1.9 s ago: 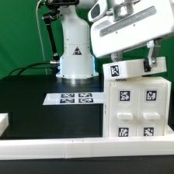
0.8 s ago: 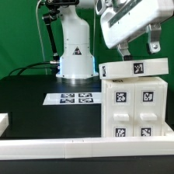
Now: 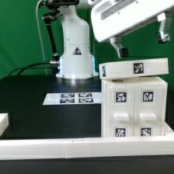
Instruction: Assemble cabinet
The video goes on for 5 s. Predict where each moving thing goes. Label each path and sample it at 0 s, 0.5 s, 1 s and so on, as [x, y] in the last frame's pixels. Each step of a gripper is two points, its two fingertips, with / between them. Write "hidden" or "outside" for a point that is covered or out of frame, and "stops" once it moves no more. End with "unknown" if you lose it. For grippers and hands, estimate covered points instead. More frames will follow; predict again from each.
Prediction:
white cabinet body with doors: [134, 111] [134, 111] [134, 111] [134, 111] [134, 111] [134, 111] [134, 111] [133, 111] [131, 110] [130, 109] [130, 109]
gripper: [126, 56]/[159, 43] [123, 55]/[164, 46] [121, 54]/[161, 47] [125, 51]/[149, 52] [135, 54]/[140, 55] [140, 54]/[131, 55] [141, 64]/[130, 63] [138, 70]/[128, 67] [133, 70]/[131, 68] [125, 69]/[137, 68] [119, 68]/[142, 68]

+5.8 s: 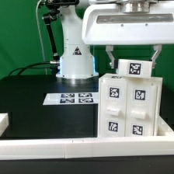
white cabinet top block: [134, 68] [131, 69] [132, 69] [133, 69] [133, 69] [131, 70] [128, 71] stops
gripper: [118, 68]/[146, 68] [119, 69]/[145, 68] [122, 69]/[144, 68] [125, 69]/[140, 69] [131, 69]/[134, 70] [135, 69]/[129, 71] [138, 58]/[134, 58] [137, 56]/[140, 54] [127, 57]/[153, 49] [123, 58]/[158, 48] [118, 58]/[159, 48]

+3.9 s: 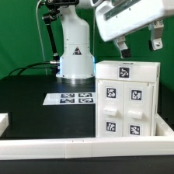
gripper: [128, 57]/[152, 50] [124, 58]/[157, 49] [117, 59]/[158, 48] [118, 58]/[157, 49] [118, 60]/[142, 54] [121, 66]/[137, 61] [118, 73]/[133, 68] [118, 73]/[132, 69] [115, 73]/[137, 69] [114, 73]/[142, 69] [116, 73]/[143, 70]

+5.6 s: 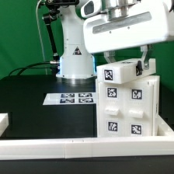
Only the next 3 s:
white cabinet top block: [126, 71] [131, 70] [133, 70] [133, 69] [135, 69] [126, 70] [126, 70]
white cabinet body with doors: [128, 108] [129, 107] [129, 107] [130, 106] [132, 104] [126, 106] [126, 106]
gripper: [117, 72]/[140, 70] [125, 71]/[139, 71] [131, 71]/[134, 73] [137, 70]/[132, 73] [144, 68]/[133, 73] [147, 60]/[134, 64] [162, 50]/[150, 52]

